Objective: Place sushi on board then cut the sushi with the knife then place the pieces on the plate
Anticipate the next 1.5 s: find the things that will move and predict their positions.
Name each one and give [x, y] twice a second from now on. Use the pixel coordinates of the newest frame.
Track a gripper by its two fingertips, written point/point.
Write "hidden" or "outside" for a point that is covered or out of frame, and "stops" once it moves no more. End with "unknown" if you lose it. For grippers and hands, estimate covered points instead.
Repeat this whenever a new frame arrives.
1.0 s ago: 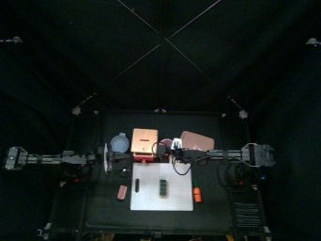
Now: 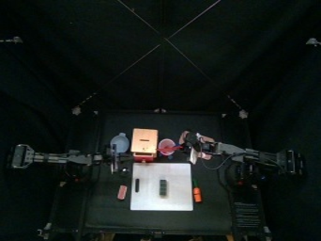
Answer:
red plastic knife: [172, 148] [166, 152] [159, 158] [159, 159]
left gripper: [133, 155]/[133, 159] [144, 153]/[145, 164] [153, 151]/[151, 163] [152, 158]/[152, 161]
right gripper: [177, 146]/[178, 149] [176, 149]/[176, 152] [173, 155]/[173, 157] [173, 155]/[173, 158]

